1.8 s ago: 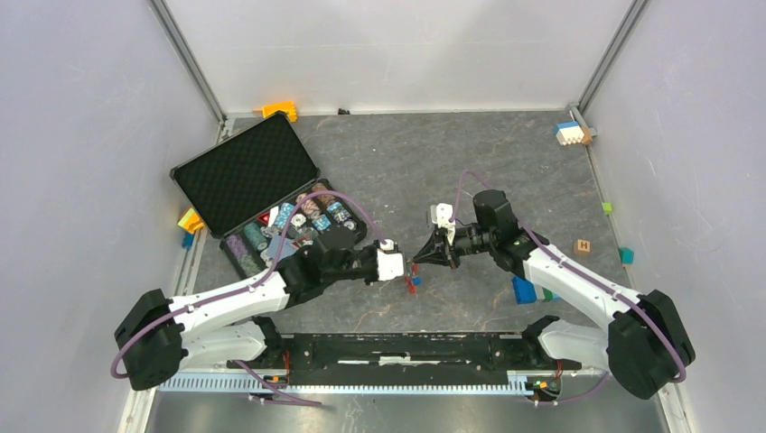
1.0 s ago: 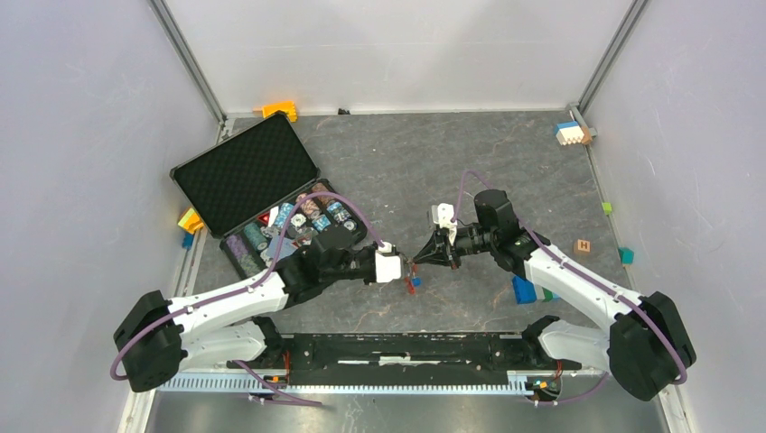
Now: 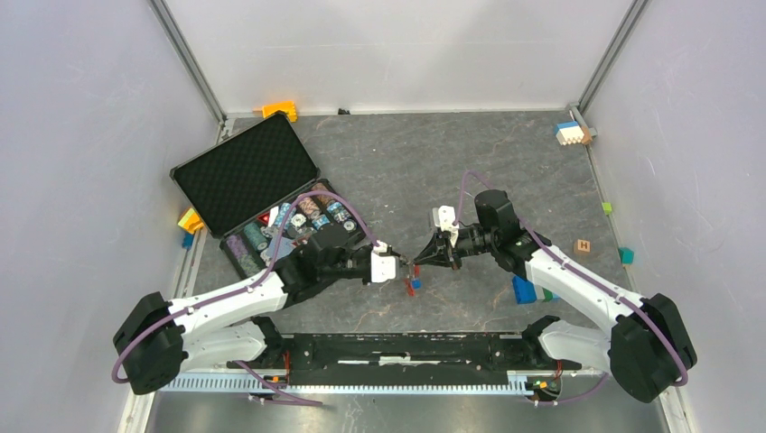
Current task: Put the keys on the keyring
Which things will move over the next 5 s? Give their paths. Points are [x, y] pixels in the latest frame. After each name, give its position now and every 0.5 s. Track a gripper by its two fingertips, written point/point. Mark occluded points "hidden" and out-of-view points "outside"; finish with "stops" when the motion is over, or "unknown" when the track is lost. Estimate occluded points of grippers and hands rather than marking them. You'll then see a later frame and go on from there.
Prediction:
keyring with red- and blue-tagged keys: [412, 279] [412, 279] [411, 280] [408, 281] [406, 282] [409, 285] [408, 282] [407, 268] stops
robot's left gripper: [408, 265]/[408, 265] [408, 266]/[408, 266] [408, 266]/[408, 266] [408, 266]/[408, 266] [408, 267]/[408, 267] [408, 269]/[408, 269] [405, 267]/[405, 267] [404, 247]/[404, 247] stops
robot's right gripper: [414, 260]/[414, 260] [414, 263]/[414, 260] [413, 262]/[413, 262] [412, 263]/[412, 263] [411, 265]/[411, 265] [413, 270]/[411, 261] [419, 267]/[416, 252] [415, 258]/[414, 245] [412, 240]/[411, 228] [412, 243]/[412, 233] [409, 246]/[408, 241]

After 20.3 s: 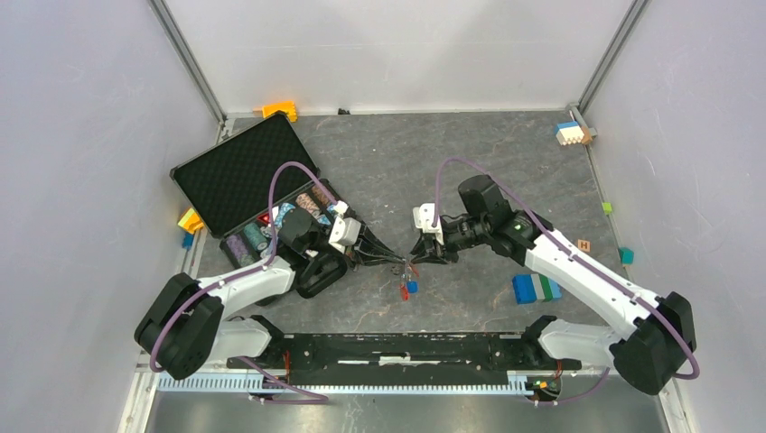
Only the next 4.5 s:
robot's right gripper: [411, 260]/[410, 254] [426, 252]/[425, 235] [427, 251]/[427, 226] [419, 259]/[416, 239] [415, 253]/[413, 242] [408, 252]/[407, 244] stops

